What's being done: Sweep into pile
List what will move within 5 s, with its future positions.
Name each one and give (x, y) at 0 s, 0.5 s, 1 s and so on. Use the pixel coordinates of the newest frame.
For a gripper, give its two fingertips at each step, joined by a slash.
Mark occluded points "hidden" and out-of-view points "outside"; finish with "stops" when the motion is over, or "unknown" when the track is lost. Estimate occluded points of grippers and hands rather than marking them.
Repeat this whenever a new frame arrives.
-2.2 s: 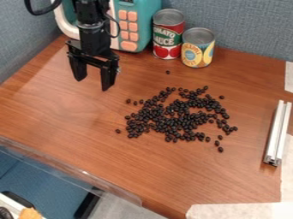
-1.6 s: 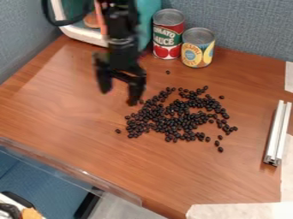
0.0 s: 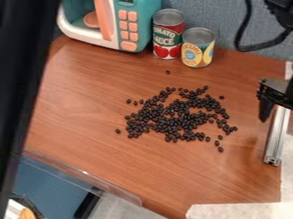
silver aluminum bar: (278, 133) (279, 132) (280, 132) (280, 131) (270, 131) (258, 131) (239, 128) (211, 116) (179, 108) (189, 108) (199, 108)
black beans: (177, 115) (177, 115) (177, 115) (177, 115) (177, 115) (177, 115) (176, 115) (169, 114) (153, 112) (152, 111) (150, 111)
black robot gripper: (263, 121)/(291, 132) (265, 126)/(291, 135) (267, 130)/(290, 139) (268, 134)/(289, 142) (259, 136)/(278, 144) (246, 138)/(265, 145) (228, 137)/(246, 144) (200, 124)/(216, 129) (169, 116)/(184, 120) (178, 116)/(193, 121) (186, 115)/(202, 121)

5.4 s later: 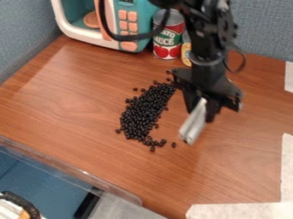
silver aluminum bar: (206, 108) (216, 131) (200, 140) (182, 132) (163, 124) (158, 118) (195, 108) (245, 107) (267, 108) (263, 103) (236, 92)
black robot gripper: (193, 115)/(209, 122) (202, 137)/(217, 145) (187, 144)/(200, 154) (170, 135)/(181, 144) (153, 126)/(163, 135) (149, 119)/(158, 128) (183, 112)/(194, 121) (231, 113)/(245, 122) (254, 116)/(270, 123) (252, 111)/(269, 117) (226, 104)/(244, 106)

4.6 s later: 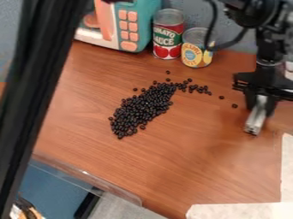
silver aluminum bar: (262, 102) (230, 90) (203, 87) (185, 92) (171, 95) (159, 97) (181, 91) (189, 98) (182, 116) (166, 114) (166, 107)
black beans: (144, 107) (144, 107) (143, 107) (143, 107) (139, 107) (134, 108) (133, 108) (133, 108) (133, 108) (131, 108) (130, 108)
black robot gripper: (252, 110)/(269, 115) (221, 101)/(237, 103) (196, 96)/(212, 97) (177, 102)/(194, 101) (163, 105)/(181, 103) (151, 107)/(168, 105) (172, 101)/(191, 101) (179, 106)/(196, 109) (170, 120)/(185, 127) (155, 118)/(168, 126) (155, 110)/(167, 118)

